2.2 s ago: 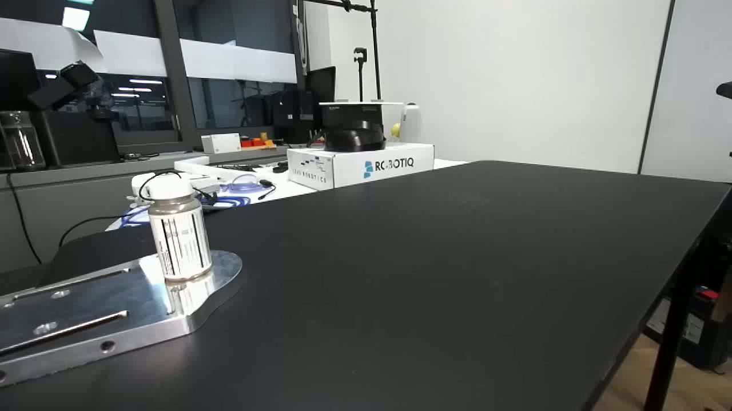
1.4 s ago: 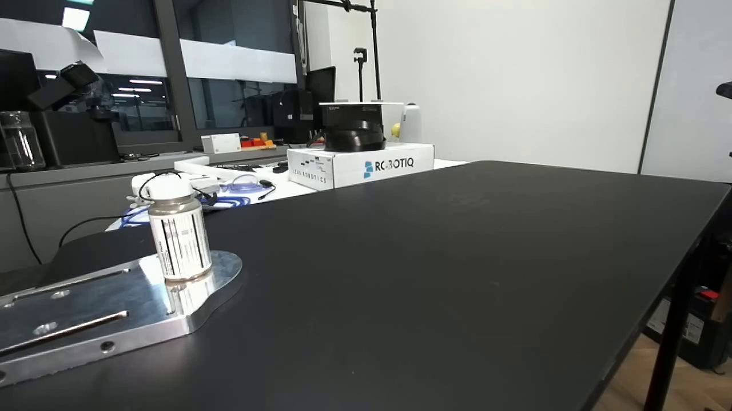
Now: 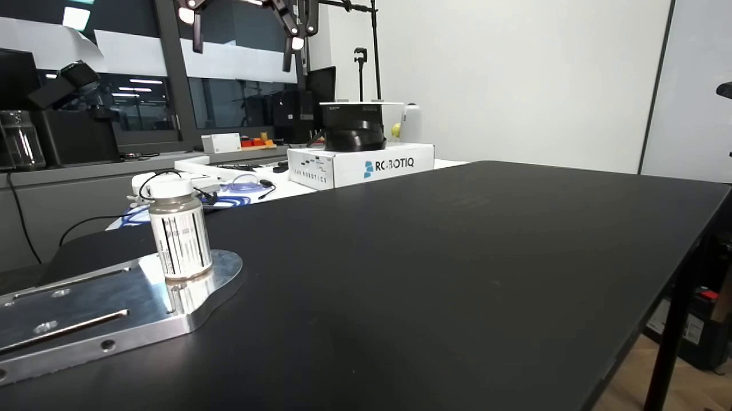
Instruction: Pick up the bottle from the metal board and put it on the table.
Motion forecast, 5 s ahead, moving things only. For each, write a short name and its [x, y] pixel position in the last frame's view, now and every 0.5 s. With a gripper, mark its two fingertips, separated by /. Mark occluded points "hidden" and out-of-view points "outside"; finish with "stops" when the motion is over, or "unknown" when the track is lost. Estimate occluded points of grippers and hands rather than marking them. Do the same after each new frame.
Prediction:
gripper: [283, 71]/[202, 53] [272, 78]/[192, 61] [274, 84]/[194, 69] [267, 127]/[188, 118] [241, 155]/[158, 149] [211, 169]/[120, 165] [210, 169]/[117, 171] [220, 167]/[129, 174] [227, 163]/[139, 172] stops

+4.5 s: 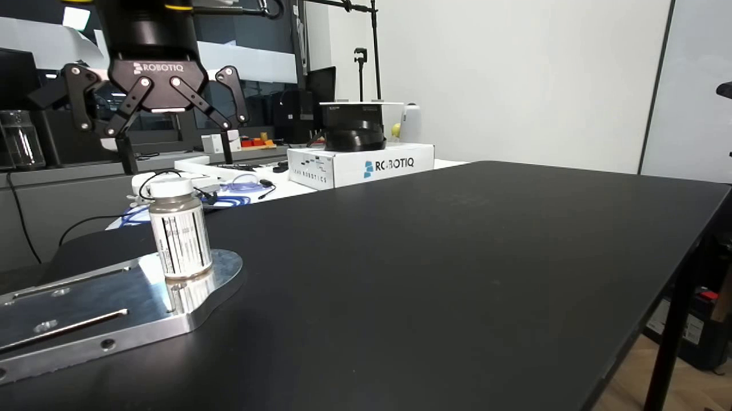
clear bottle with white cap and label: [180, 231] [180, 231] [180, 231] [178, 230] [181, 216] [204, 188] [278, 149] [307, 147] [335, 144] [369, 151] [413, 174]
gripper: [226, 165]/[136, 173] [226, 165]/[136, 174] [218, 177]/[127, 185] [207, 200]/[137, 208] [194, 201]/[141, 207] [222, 165]/[172, 170] [298, 124]/[257, 130] [362, 113]/[326, 117] [372, 113]/[336, 117] [378, 138]/[343, 141] [427, 167]/[393, 167]

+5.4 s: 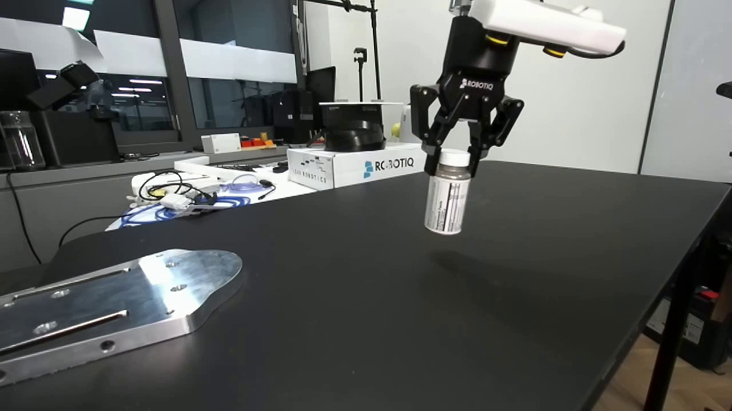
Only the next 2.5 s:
clear bottle with white cap and label: [448, 193] [465, 198] [481, 204] [494, 208] stops
gripper: [465, 175]/[432, 173] [493, 186]/[458, 185] [505, 189]/[471, 189] [509, 188]/[475, 189] [511, 192]/[478, 193] [511, 174]/[461, 175]

